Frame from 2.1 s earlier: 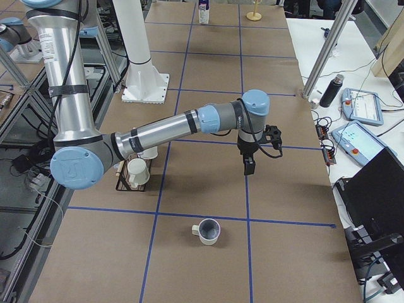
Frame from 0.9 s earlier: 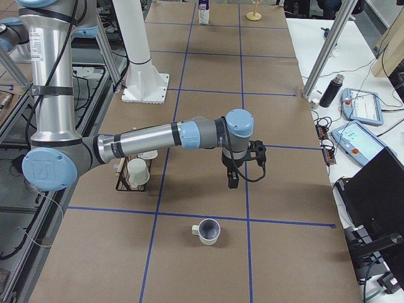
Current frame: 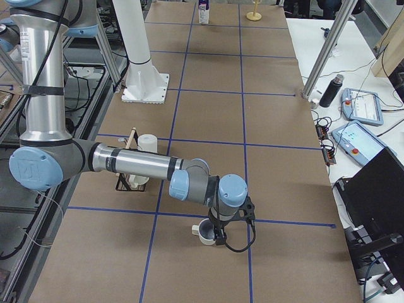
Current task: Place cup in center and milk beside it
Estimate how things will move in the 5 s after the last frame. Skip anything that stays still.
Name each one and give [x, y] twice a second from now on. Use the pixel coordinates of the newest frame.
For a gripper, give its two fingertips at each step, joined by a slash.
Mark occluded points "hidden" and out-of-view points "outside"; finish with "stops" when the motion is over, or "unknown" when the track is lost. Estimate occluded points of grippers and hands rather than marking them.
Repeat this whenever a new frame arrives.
white mug with dark interior: [208, 232] hidden hidden hidden hidden hidden [234, 94] [237, 85] stops
left gripper: [220, 244]/[220, 239] [218, 251]/[218, 246] [216, 257]/[216, 252] [215, 254]/[215, 249] [221, 197]/[221, 192] [226, 139]/[227, 135] [231, 95]/[232, 91] [233, 86]/[235, 82] [232, 87]/[235, 83] stops

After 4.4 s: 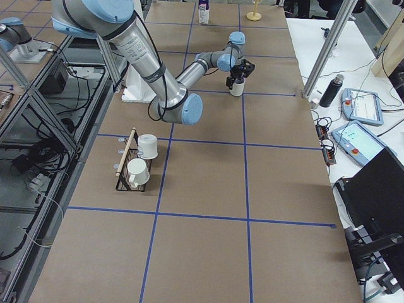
blue and white milk carton: [204, 11] [204, 11] [204, 11] [204, 11] [204, 11] [220, 18] [236, 26] [251, 34] [254, 49] [258, 64] [254, 68]
left gripper: [230, 89]/[234, 85] [230, 89]/[234, 86] [230, 90]/[234, 86] [230, 90]/[234, 86] [230, 90]/[234, 86] [235, 102]/[238, 98] [239, 113]/[242, 110] [243, 125]/[245, 121] [243, 134]/[245, 130] [244, 143]/[246, 138] [244, 144]/[246, 140]
right gripper: outside outside outside outside outside outside outside [251, 20]/[251, 17] [255, 35]/[255, 32] [260, 50]/[260, 47] [257, 52]/[256, 48]

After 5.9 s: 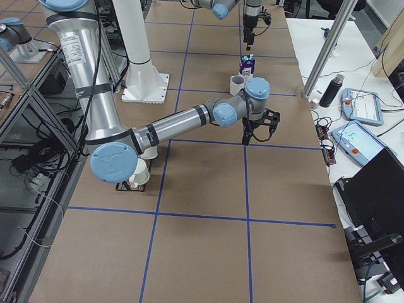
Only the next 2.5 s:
left gripper: [245, 145]/[247, 141] [254, 167]/[255, 162] [262, 182]/[264, 177] [266, 187]/[268, 183] [263, 187]/[266, 183] [261, 187]/[264, 184]
right gripper: [249, 51]/[247, 46] [244, 21]/[243, 18] outside outside outside outside

